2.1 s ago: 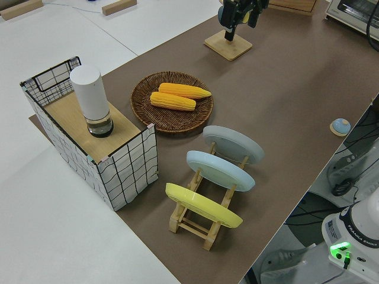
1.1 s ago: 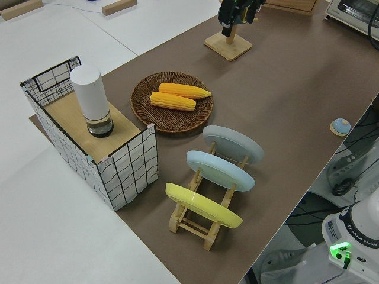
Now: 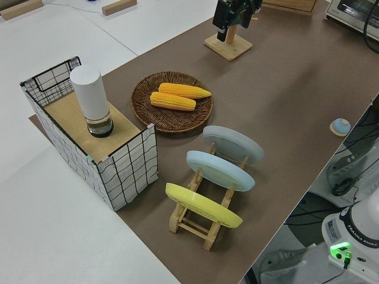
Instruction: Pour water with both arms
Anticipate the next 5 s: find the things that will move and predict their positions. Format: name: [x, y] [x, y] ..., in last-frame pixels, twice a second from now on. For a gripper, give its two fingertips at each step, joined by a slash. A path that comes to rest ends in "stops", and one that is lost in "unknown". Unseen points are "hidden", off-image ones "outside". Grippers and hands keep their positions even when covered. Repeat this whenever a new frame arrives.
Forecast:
robot's left gripper: [242, 28]/[221, 40] [220, 49]/[194, 64] [203, 79]/[170, 95] [183, 101]/[146, 120] [168, 101]/[129, 118] [133, 98]/[95, 119] [111, 96]/[79, 120] [114, 84]/[85, 107] [110, 92]/[80, 113] [108, 97]/[77, 118] [106, 101]/[81, 118]
robot's right gripper: outside outside outside/[293, 3] outside/[278, 4] outside/[260, 2] outside outside outside outside outside outside

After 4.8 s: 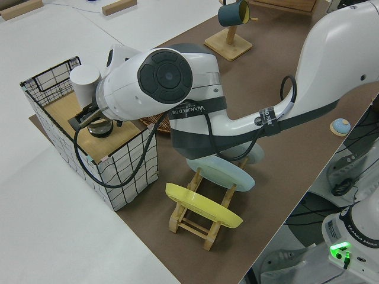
clear water bottle with white top: [92, 101] [92, 101] [91, 86] [89, 67] [115, 56] [148, 47] [180, 41] [208, 50] [236, 59] [262, 67] [278, 70]
pink mug: hidden hidden hidden [279, 31] [274, 46] [267, 66] [261, 83] [260, 82] stops
robot's left gripper: [109, 99]/[78, 119] [103, 102]/[82, 116] [98, 95]/[77, 109] [100, 71]/[78, 86] [125, 45]/[105, 60] [157, 40]/[142, 54] [191, 45]/[178, 59] [230, 56]/[219, 69] [250, 67]/[239, 78] [269, 70]/[258, 78] [283, 75]/[273, 82]
robot's right gripper: outside outside outside [287, 20]/[287, 20] [286, 43]/[286, 43] [279, 64]/[278, 64] [272, 78]/[271, 78] [272, 72]/[262, 73] [287, 36]/[270, 35] [308, 2]/[294, 1] outside

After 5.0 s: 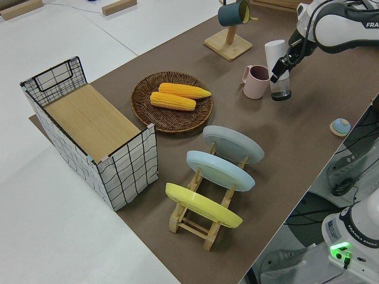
clear water bottle with white top: [278, 70] [280, 81] [280, 83] [280, 82] [280, 82] [280, 80] [281, 79] [282, 78] [279, 78] [276, 78] [272, 78]
robot's left gripper: [283, 75]/[273, 82] [287, 87]/[276, 93] [282, 84]/[272, 91] [283, 85]/[273, 91] [286, 85]/[275, 91] [287, 86]/[276, 92] [288, 83]/[277, 89] [289, 83]/[278, 88] [289, 81]/[278, 87] [286, 78]/[275, 84] [283, 81]/[273, 88]

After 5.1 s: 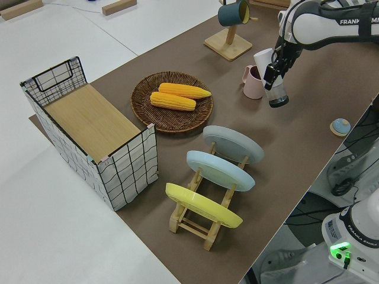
clear water bottle with white top: [271, 78] [236, 64] [201, 50] [164, 44] [124, 57] [91, 69] [82, 83] [80, 92] [81, 96] stops
robot's left gripper: [278, 81]/[268, 89] [239, 77]/[231, 87] [208, 57]/[200, 69] [167, 47]/[156, 59] [125, 58]/[108, 72] [94, 73]/[74, 89] [88, 87]/[69, 103] [91, 94]/[72, 109] [92, 97]/[73, 112] [99, 92]/[71, 113] [100, 91]/[70, 111]

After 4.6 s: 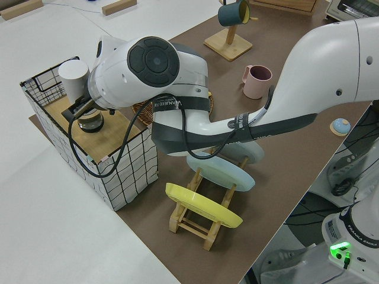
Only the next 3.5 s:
robot's left gripper: [99, 90]/[70, 111] [101, 91]/[71, 111] [110, 96]/[79, 117] [129, 95]/[99, 117] [155, 84]/[126, 107] [187, 59]/[162, 79] [224, 41]/[202, 57] [238, 34]/[216, 48]

